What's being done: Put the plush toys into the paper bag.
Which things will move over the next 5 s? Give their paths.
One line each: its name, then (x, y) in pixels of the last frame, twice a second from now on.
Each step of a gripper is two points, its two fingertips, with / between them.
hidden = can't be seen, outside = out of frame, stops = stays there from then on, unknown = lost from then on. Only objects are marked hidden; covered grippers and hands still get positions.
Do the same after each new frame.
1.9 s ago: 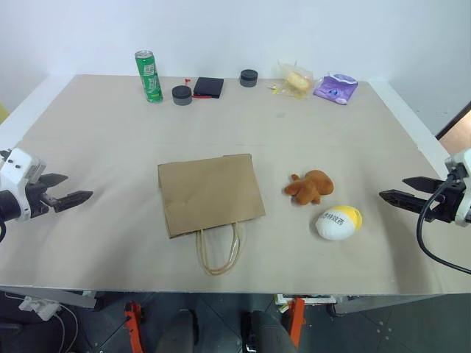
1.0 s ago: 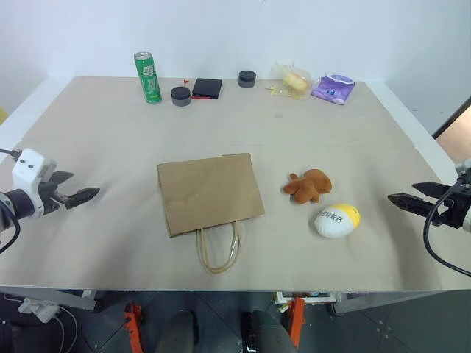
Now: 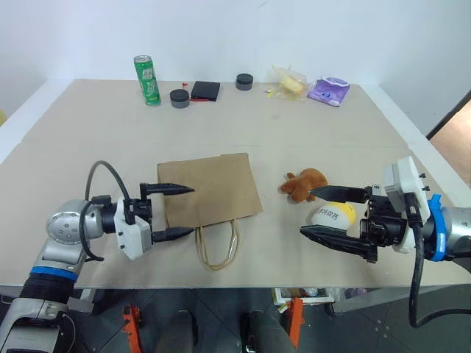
brown paper bag: (210, 195) (209, 194) (208, 194) (210, 193) (210, 193) (210, 193) (210, 188) (210, 181) (212, 180) (213, 179) (211, 174)
left gripper: (195, 190)/(195, 229) (204, 206)/(201, 242) (208, 218)/(203, 252) (213, 217)/(206, 252) (201, 211)/(197, 246) (207, 209)/(204, 243) (220, 203)/(216, 228) (229, 192)/(227, 202) (234, 180)/(232, 184) (225, 150)/(224, 156) (211, 113)/(213, 116)
right gripper: (309, 192)/(300, 230) (310, 191)/(298, 229) (311, 190)/(297, 228) (311, 187)/(297, 224) (311, 187)/(297, 224) (311, 186)/(296, 223) (307, 190)/(293, 221) (302, 195)/(289, 218) (263, 189)/(256, 199) (233, 190)/(229, 193) (229, 195)/(225, 198)

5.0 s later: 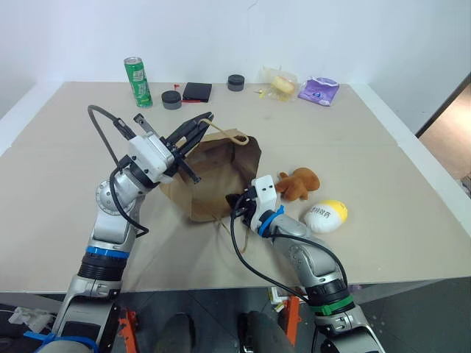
white and yellow plush pill: (326, 215) (326, 215) (326, 215) (319, 211) (256, 192) (208, 173) stops
brown plush animal: (298, 183) (298, 183) (298, 183) (296, 182) (296, 182) (296, 182) (294, 182) (293, 181) (251, 182) hidden (202, 182)
left gripper: (211, 113)/(213, 116) (223, 149)/(223, 153) (226, 154)/(227, 157) (226, 149)/(227, 152) (228, 147)/(230, 150) (231, 145)/(232, 148) (229, 144)/(230, 147) (227, 143)/(228, 146) stops
right gripper: (229, 195)/(225, 198) (233, 196)/(230, 199) (308, 179)/(284, 198) (327, 201)/(313, 210) (261, 183)/(252, 189) (217, 169)/(212, 174) (255, 171)/(250, 175) (293, 172)/(288, 176) (260, 170)/(256, 175) (217, 175)/(212, 183) (241, 179)/(224, 195)

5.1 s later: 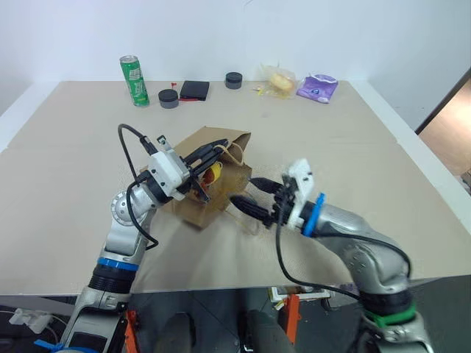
brown paper bag: (207, 174) (209, 172) (212, 170) (215, 168) (211, 168) (206, 168) (207, 169) (209, 170) (210, 168) (221, 182) (240, 219)
white and yellow plush pill: (206, 173) (210, 171) (217, 170) (223, 168) (219, 168) (211, 168) hidden hidden hidden hidden hidden
brown plush animal: (202, 182) (203, 178) (205, 173) (207, 168) (206, 166) (201, 167) hidden hidden hidden hidden hidden
left gripper: (227, 140)/(228, 143) (221, 134)/(222, 138) (214, 127)/(216, 130) (207, 120)/(210, 123) (186, 121)/(212, 136) (170, 144)/(193, 158) (174, 157)/(194, 172) (185, 165)/(202, 177) (194, 169)/(200, 174) (202, 179)/(205, 182) (208, 200)/(211, 205)
right gripper: (249, 179)/(229, 198) (253, 173)/(239, 191) (253, 151)/(244, 162) (252, 129)/(249, 134) (271, 119)/(244, 154) (222, 176)/(218, 180) (206, 169)/(203, 173) (200, 165)/(197, 169) (218, 155)/(214, 159) (287, 140)/(284, 153) (355, 140)/(356, 171)

